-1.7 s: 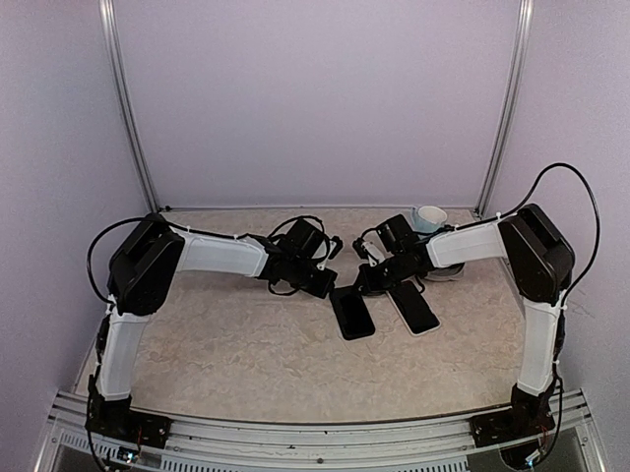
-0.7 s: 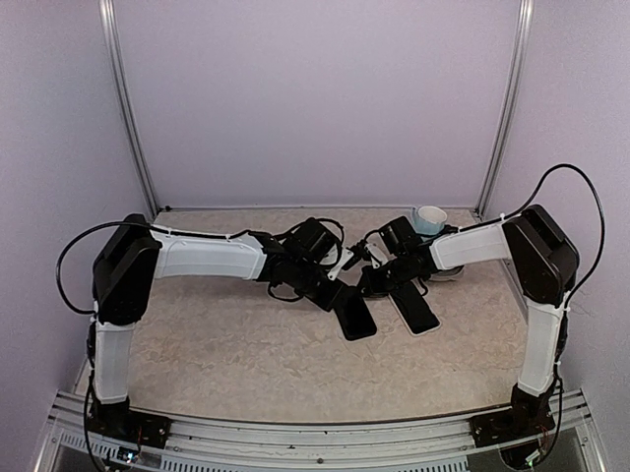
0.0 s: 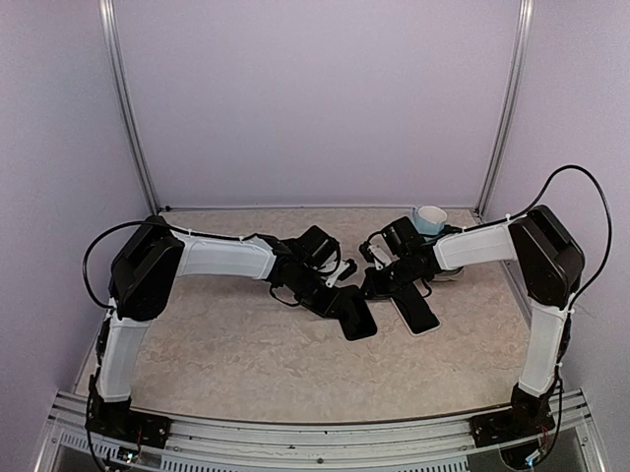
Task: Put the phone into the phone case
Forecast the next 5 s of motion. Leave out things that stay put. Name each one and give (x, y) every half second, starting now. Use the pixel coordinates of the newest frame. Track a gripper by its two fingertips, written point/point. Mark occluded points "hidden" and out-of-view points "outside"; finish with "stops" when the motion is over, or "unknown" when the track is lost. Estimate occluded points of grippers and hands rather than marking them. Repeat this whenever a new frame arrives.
robot's left gripper: (339, 319)/(340, 319) (350, 310)/(350, 310) (326, 283)/(326, 283) (336, 291)/(336, 291) (341, 296)/(341, 296) (300, 267)/(301, 267) (306, 283)/(307, 283) (315, 283)/(315, 283) (306, 278)/(307, 278) (312, 284)/(313, 284) (317, 286)/(322, 287)
robot's right gripper: (360, 296)/(360, 296) (361, 296)/(361, 296) (357, 284)/(357, 284) (355, 288)/(355, 288) (357, 290)/(357, 290) (342, 270)/(342, 270) (336, 291)/(336, 291) (336, 282)/(336, 282) (330, 276)/(330, 276) (339, 293)/(342, 293) (341, 307)/(374, 294)

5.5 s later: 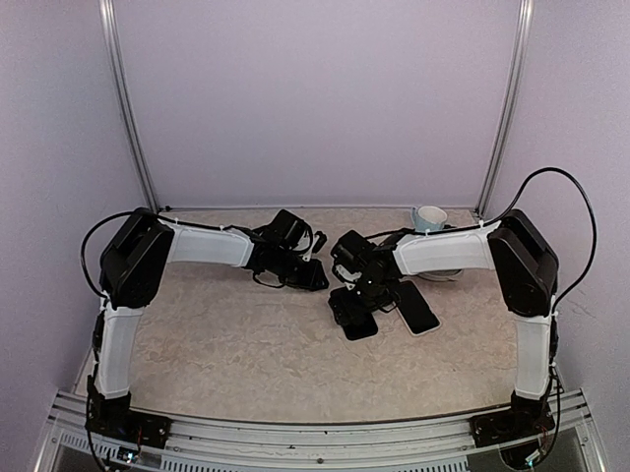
robot's left gripper: (321, 285)/(328, 286) (317, 282)/(331, 282) (328, 279)/(343, 272) (342, 287)/(347, 284) (345, 284)/(347, 283) (355, 278)/(356, 279) (357, 283)/(358, 284) (352, 284)/(358, 288) (317, 261)/(335, 263) (306, 253)/(326, 255) (303, 256)/(323, 257)
robot's right gripper: (338, 321)/(368, 308) (340, 319)/(366, 308) (345, 320)/(370, 309) (345, 310)/(370, 300) (343, 309)/(373, 299) (367, 293)/(385, 284) (368, 301)/(371, 297) (371, 303)/(372, 302) (365, 296)/(366, 296) (364, 297)/(366, 297) (376, 305)/(383, 305)

